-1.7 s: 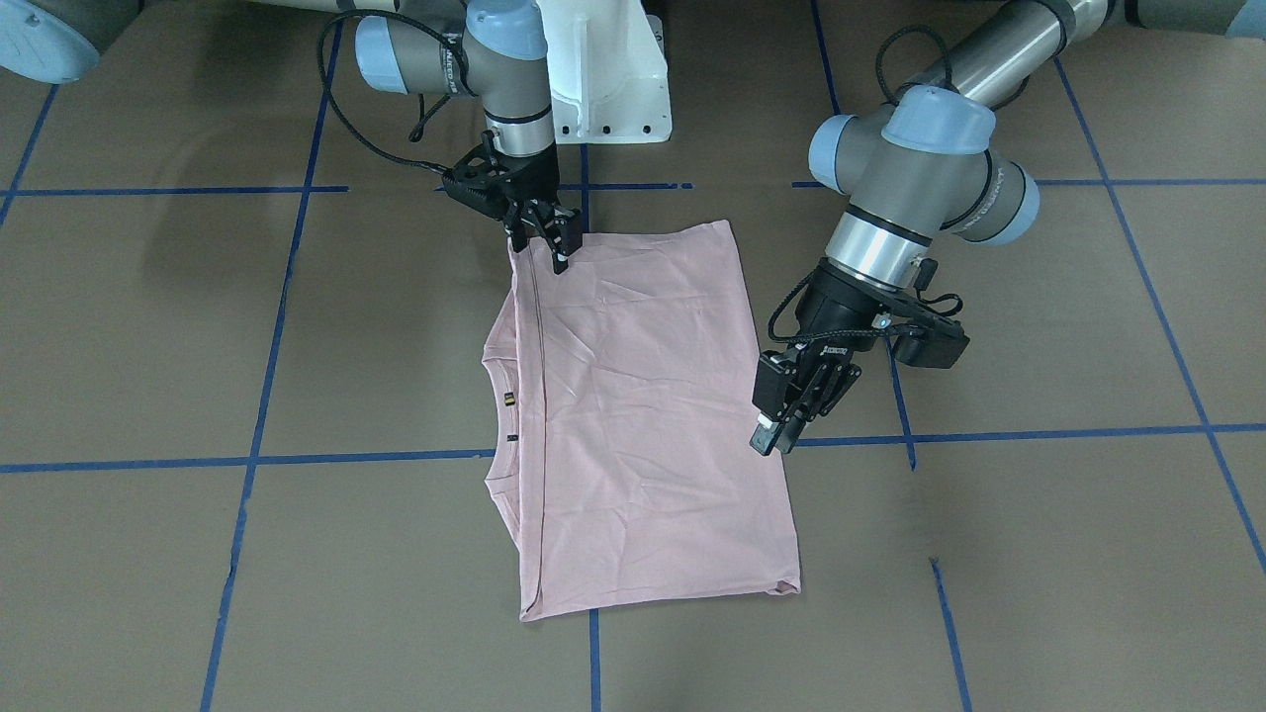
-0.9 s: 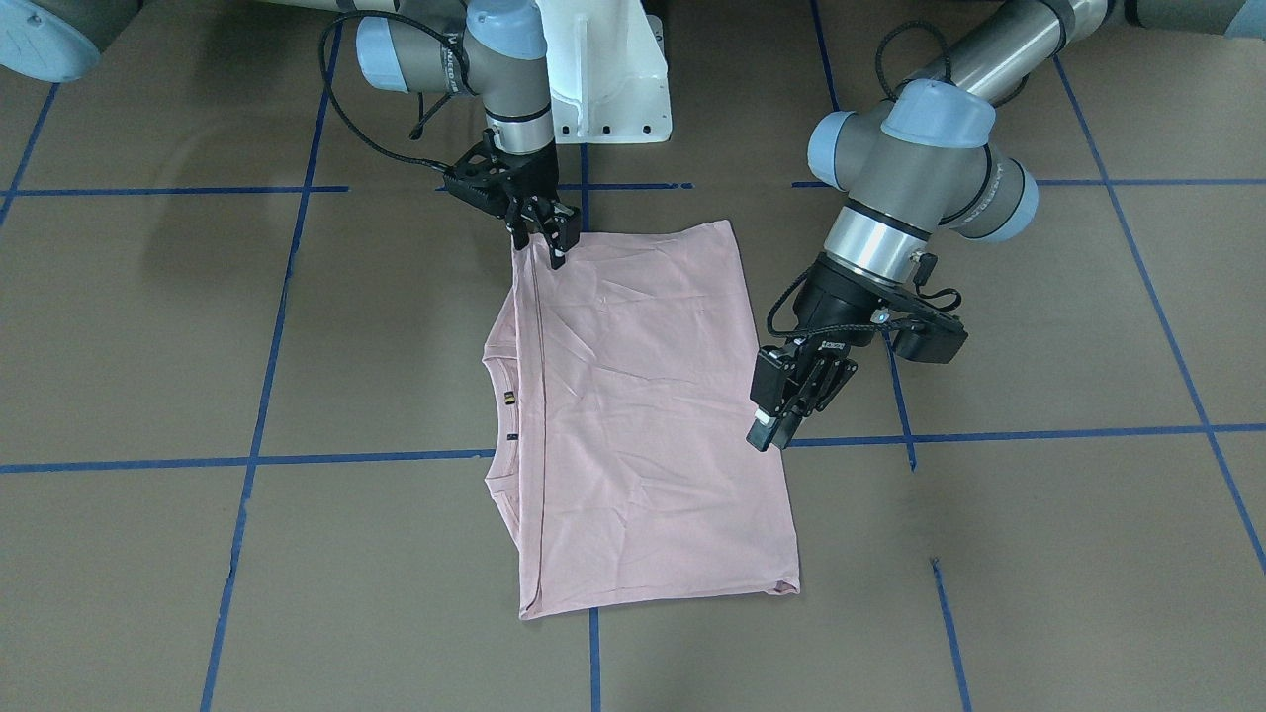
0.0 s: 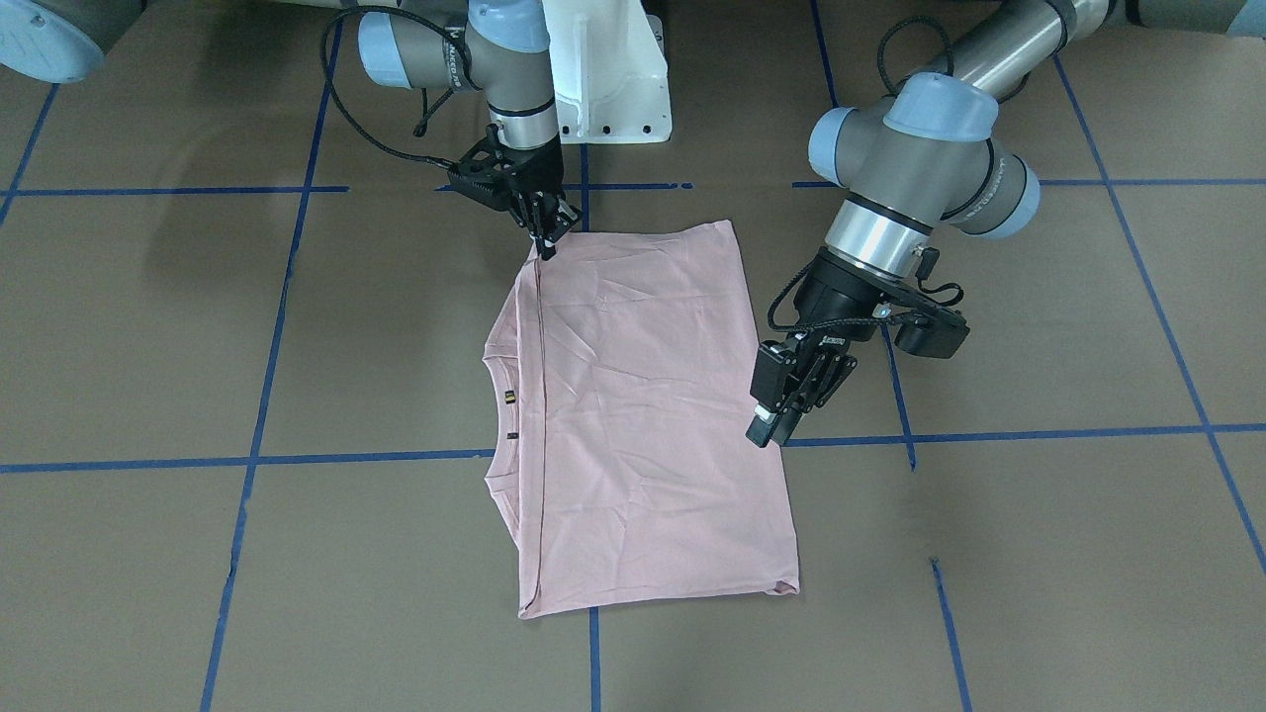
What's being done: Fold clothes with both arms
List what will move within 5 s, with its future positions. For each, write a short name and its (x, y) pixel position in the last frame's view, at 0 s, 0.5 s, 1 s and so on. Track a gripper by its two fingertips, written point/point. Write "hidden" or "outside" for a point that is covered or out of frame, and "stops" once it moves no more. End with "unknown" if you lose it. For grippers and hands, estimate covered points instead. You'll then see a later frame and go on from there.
pink T-shirt: (641, 417) (640, 414) (637, 408) (633, 400) (631, 396) (630, 395) (629, 394) (619, 361) (608, 327) (605, 331) (604, 351)
robot's left gripper: (774, 442)/(755, 444) (788, 417)/(770, 418) (788, 356)/(769, 358) (761, 254)/(737, 260) (739, 220)/(711, 230) (735, 216)/(708, 226) (730, 214)/(709, 222) (719, 215)/(718, 215) (701, 155)/(700, 155) (686, 138)/(685, 138) (703, 229)/(702, 229)
robot's right gripper: (550, 258)/(546, 257) (553, 247)/(552, 247) (547, 234)/(546, 234) (545, 228)/(544, 227) (546, 223)/(545, 222) (548, 220)/(547, 220) (548, 219)/(547, 219) (544, 217)/(543, 217) (525, 180)/(524, 180) (499, 147)/(499, 147) (522, 273)/(521, 272)

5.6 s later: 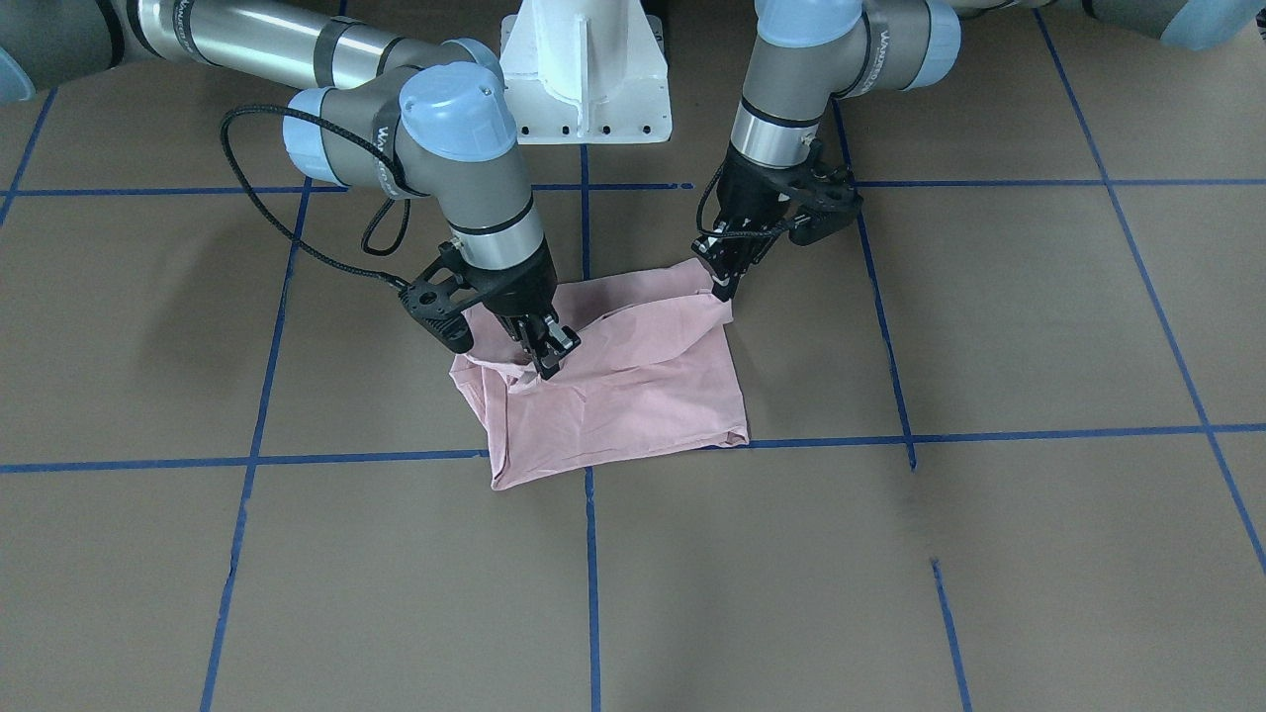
pink T-shirt: (603, 376) (603, 387) (603, 398) stops
robot's left gripper: (723, 299)/(722, 299) (725, 335)/(725, 336) (757, 421)/(756, 422) (854, 473)/(810, 492) (974, 425)/(910, 426) outside/(1202, 335) outside outside outside outside outside/(1254, 184)
robot's right gripper: (551, 373)/(550, 372) (530, 401)/(529, 400) (528, 469)/(524, 465) (463, 566)/(422, 533) (240, 563)/(180, 530) outside outside outside outside outside outside

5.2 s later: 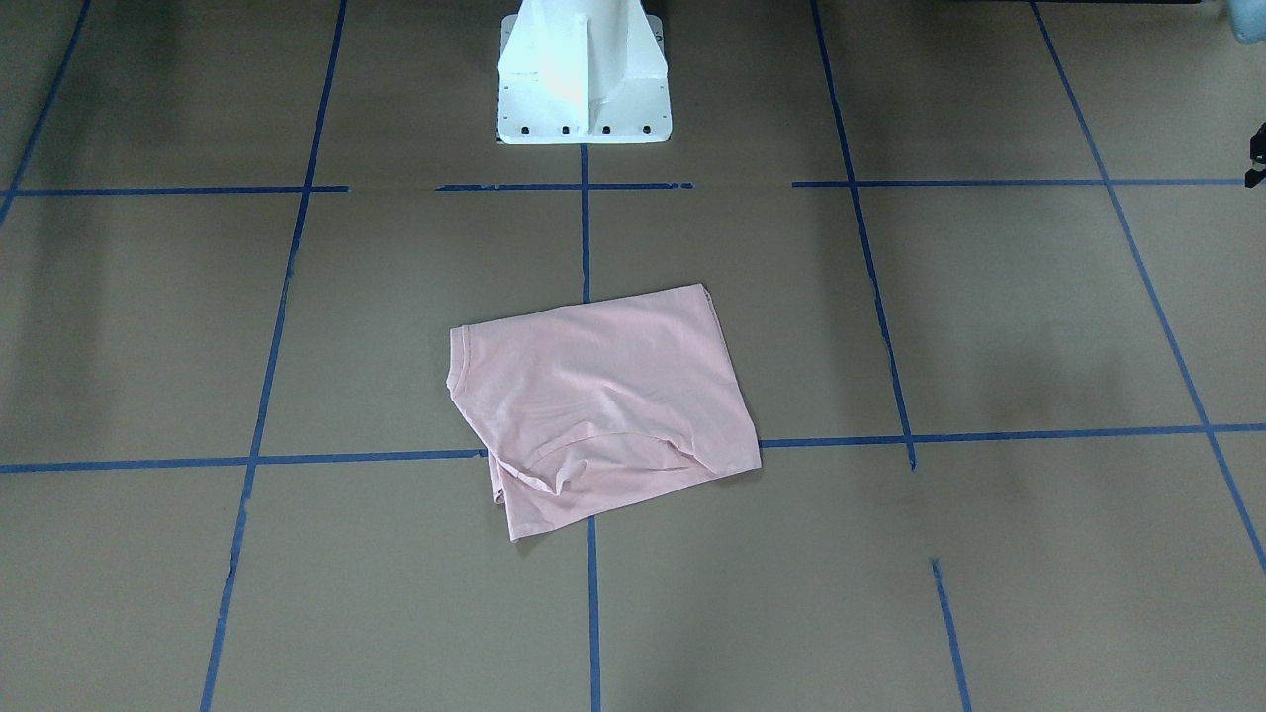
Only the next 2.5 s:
robot's left gripper: outside/(1251, 186) outside outside outside stops

